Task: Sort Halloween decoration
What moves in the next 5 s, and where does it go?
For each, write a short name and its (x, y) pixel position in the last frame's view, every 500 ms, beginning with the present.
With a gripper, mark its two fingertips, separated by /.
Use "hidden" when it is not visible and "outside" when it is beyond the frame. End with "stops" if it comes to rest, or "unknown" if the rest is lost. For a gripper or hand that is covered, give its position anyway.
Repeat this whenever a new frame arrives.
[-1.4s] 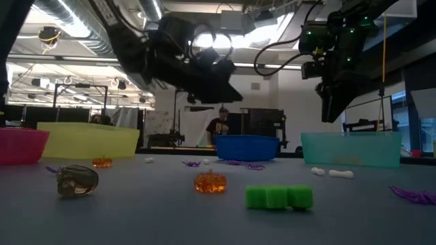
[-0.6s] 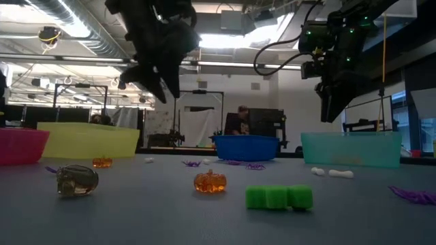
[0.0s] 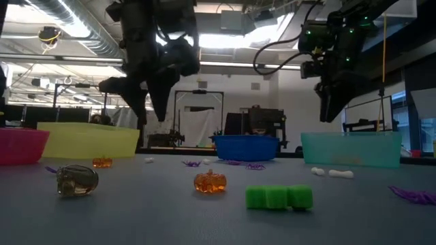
small white bone: (149, 160) (149, 160) (149, 160) (149, 160) (149, 160) (149, 160) (149, 160) (149, 160) (151, 160) (147, 151) hidden
robot's left gripper: (147, 126)/(161, 122) (139, 149)/(154, 148) (143, 158)/(158, 158) (143, 159)/(158, 159) (139, 165)/(154, 166) (141, 166)/(151, 166) (141, 166)/(149, 166) (142, 166)/(148, 166) (144, 166)/(145, 166) (145, 155)/(146, 155) (115, 116)/(116, 115)

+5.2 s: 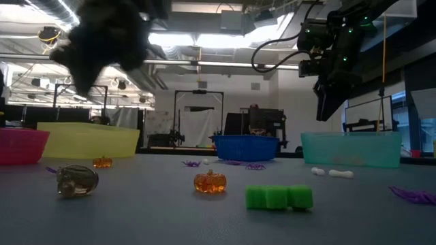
robot's left gripper: (79, 96)/(80, 96) (19, 83)/(19, 83) (8, 94)/(8, 95) outside (15, 106)/(13, 109) (86, 98)/(85, 94) (105, 96)/(100, 86) (85, 139)/(70, 135) (86, 160)/(69, 160) (73, 172)/(54, 173) (68, 177)/(51, 179)
robot's right gripper: (323, 121)/(319, 121) (317, 119)/(315, 119) (310, 117)/(309, 117) stops

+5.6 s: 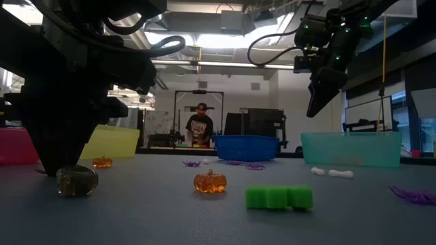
robot's left gripper: (62, 178)/(52, 179) (56, 165)/(45, 165) (57, 104)/(47, 99) outside outside outside (37, 86)/(14, 62) (125, 87)/(113, 65) (77, 175)/(41, 177) (88, 184)/(58, 190) (82, 193)/(51, 203)

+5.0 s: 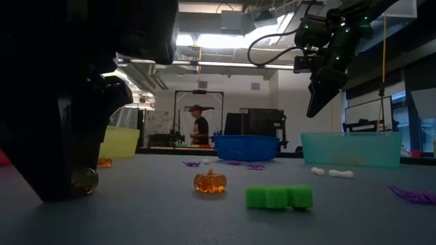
smoky translucent skull: (77, 180) (77, 180) (77, 180) (154, 148) (246, 118) (245, 117) hidden hidden hidden hidden hidden
robot's left gripper: (82, 193)/(51, 203) (77, 196)/(60, 201) (75, 197)/(63, 200) (158, 157)/(155, 157) (246, 121)/(248, 121) (245, 118)/(247, 119) (250, 113)/(253, 113) (250, 111)/(255, 112) (255, 98)/(260, 98) (236, 84)/(239, 82) (241, 89)/(244, 86)
robot's right gripper: (310, 117)/(309, 117) (310, 117)/(309, 117) (310, 117)/(309, 117) (310, 117)/(309, 117) (310, 117)/(309, 117) (310, 117)/(309, 117) (310, 117)/(308, 117) (310, 117)/(309, 117) (306, 108)/(302, 109) (330, 100)/(320, 104) (371, 90)/(369, 102)

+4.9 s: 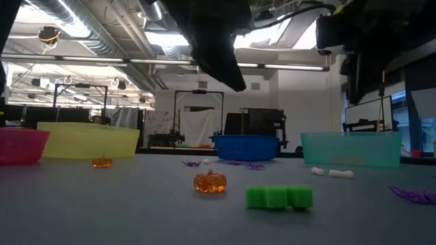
robot's left gripper: (237, 93)/(240, 90) (251, 78)/(252, 75) (252, 74)/(249, 71) (244, 71)/(237, 66) (183, 129)/(171, 127) (201, 121)/(191, 118) (204, 119)/(194, 116) stops
robot's right gripper: (365, 94)/(358, 103) (418, 114)/(433, 124) (404, 134)/(425, 145) (341, 131)/(358, 138) outside outside outside outside outside outside outside

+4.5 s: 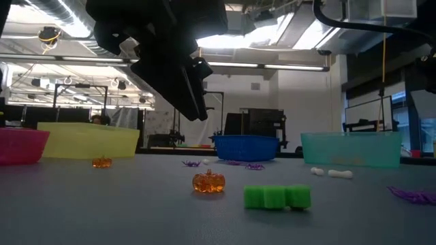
robot's right gripper: outside outside outside outside outside outside outside outside (423, 141)/(425, 147) outside/(413, 150) outside/(419, 183)

